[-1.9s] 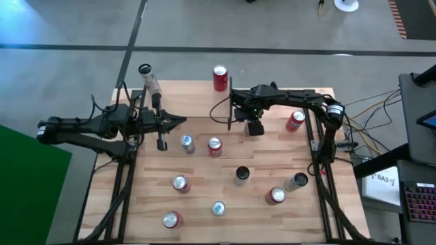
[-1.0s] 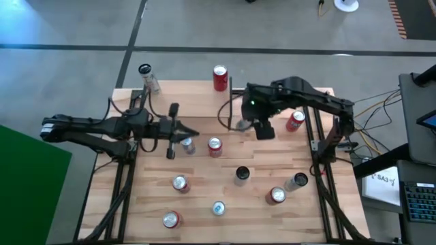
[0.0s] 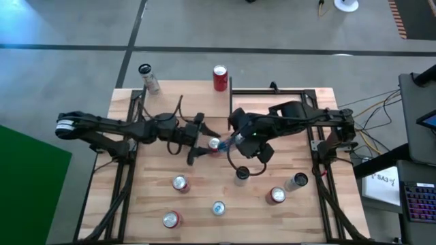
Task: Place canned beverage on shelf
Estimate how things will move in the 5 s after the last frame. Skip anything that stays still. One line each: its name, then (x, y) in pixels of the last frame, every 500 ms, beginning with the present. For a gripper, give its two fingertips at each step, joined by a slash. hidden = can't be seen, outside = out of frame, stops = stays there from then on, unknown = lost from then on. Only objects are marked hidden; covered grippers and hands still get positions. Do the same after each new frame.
slim silver and blue can: (228, 143) (225, 146) (224, 146) (223, 143) (222, 138) (216, 130) (201, 119) (191, 117) (193, 119) stops
robot's left gripper: (221, 137)/(219, 150) (228, 141)/(225, 155) (229, 143)/(227, 154) (229, 140)/(227, 151) (226, 134)/(224, 145) (218, 124)/(218, 136) (201, 109)/(205, 120) (190, 112)/(194, 123) (193, 114)/(197, 125) stops
robot's right gripper: (240, 147)/(232, 137) (236, 148)/(228, 140) (236, 148)/(227, 139) (236, 147)/(225, 135) (236, 142)/(226, 129) (238, 124)/(234, 107) (230, 118)/(231, 103) (207, 123)/(209, 108) (200, 127)/(202, 111) (192, 123)/(196, 104) (188, 121)/(191, 106)

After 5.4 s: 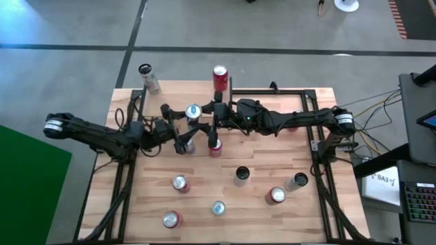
slim silver and blue can: (193, 119) (198, 103) (193, 103) stops
robot's left gripper: (193, 112)/(199, 127) (175, 106)/(181, 122) (161, 103)/(166, 118) (159, 102)/(165, 118) (159, 103)/(165, 119) (159, 103)/(165, 119) stops
robot's right gripper: (189, 120)/(191, 109) (195, 102)/(197, 92) (187, 105)/(188, 95) (189, 105)/(189, 95) (187, 107)/(187, 98) (187, 105)/(187, 96) (185, 104)/(186, 95) (186, 105)/(187, 96) (186, 105)/(187, 92) (186, 100)/(188, 86) (193, 97)/(194, 84)

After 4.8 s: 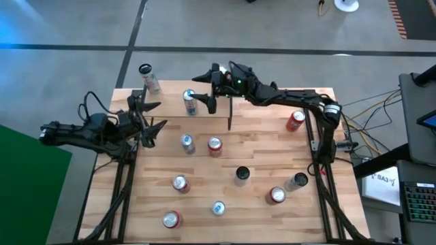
slim silver and blue can: (191, 103) (191, 103) (191, 103) (191, 103) (191, 102) (191, 100) (191, 96) stops
robot's left gripper: (161, 104)/(167, 120) (163, 104)/(169, 120) (163, 104)/(169, 121) (163, 104)/(169, 121) (163, 104)/(169, 121) (163, 104)/(169, 121) (163, 104)/(169, 121) (164, 105)/(170, 121) (178, 109)/(184, 123) (194, 112)/(195, 115) (194, 103)/(194, 104)
robot's right gripper: (190, 94)/(192, 80) (192, 114)/(193, 107) (189, 116)/(189, 116) (191, 109)/(192, 109) (189, 109)/(189, 109) (190, 104)/(190, 104) (191, 99)/(191, 99) (193, 99)/(193, 99) (209, 107)/(209, 107) (222, 108)/(222, 108) (231, 105)/(231, 104)

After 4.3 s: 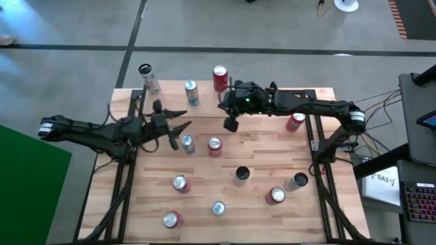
slim silver and blue can: (192, 93) (192, 93) (192, 93) (192, 93) (190, 90) (189, 88) (189, 86) stops
robot's left gripper: (188, 112)/(191, 120) (195, 108)/(196, 108) (198, 104)/(198, 104) (195, 99)/(195, 99) (193, 96)/(193, 96) (191, 93)/(191, 93) (193, 97)/(193, 97) (185, 91)/(185, 91) (188, 88)/(188, 88) (188, 86)/(188, 86) (186, 93)/(186, 93)
robot's right gripper: (218, 107)/(218, 107) (227, 105)/(227, 105) (232, 102)/(232, 102) (233, 100)/(233, 100) (233, 100)/(233, 100) (233, 100)/(233, 100) (233, 100)/(233, 100) (233, 100)/(233, 100) (232, 100)/(233, 100) (232, 100)/(233, 100) (229, 104)/(229, 104)

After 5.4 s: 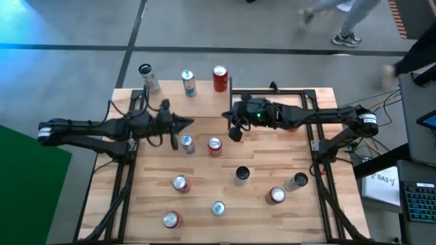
robot's left gripper: (194, 121)/(194, 121) (192, 142)/(192, 142) (181, 144)/(181, 144) (170, 139)/(170, 139) (163, 132)/(163, 132) (163, 132)/(163, 132) (163, 132)/(163, 132) (162, 131)/(162, 131) (162, 130)/(162, 130) (163, 122)/(163, 122) (163, 122)/(163, 122)
robot's right gripper: (221, 115)/(221, 115) (217, 127)/(217, 127) (213, 122)/(213, 121) (204, 116)/(204, 116) (201, 106)/(201, 106) (198, 99)/(198, 99) (194, 91)/(194, 91) (189, 87)/(189, 87) (188, 93)/(188, 93) (187, 80)/(187, 80) (188, 80)/(188, 80)

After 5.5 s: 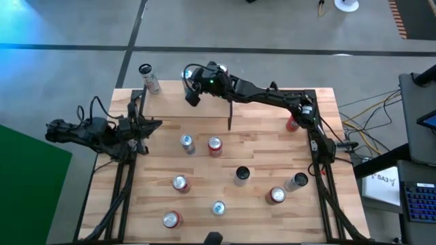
robot's left gripper: (163, 122)/(163, 122) (163, 122)/(163, 122) (163, 122)/(163, 122) (163, 122)/(163, 122) (163, 122)/(163, 122) (163, 122)/(163, 122) (163, 123)/(163, 123) (164, 123)/(164, 123) (166, 123)/(166, 123) (169, 124)/(169, 124) (181, 128)/(181, 128)
robot's right gripper: (188, 79)/(188, 79) (190, 77)/(190, 77) (191, 77)/(191, 77) (188, 81)/(188, 80) (190, 79)/(190, 78) (189, 95)/(189, 95) (195, 121)/(195, 120) (230, 140)/(230, 140) (245, 149)/(245, 148) (266, 147)/(266, 147) (248, 127)/(248, 126)

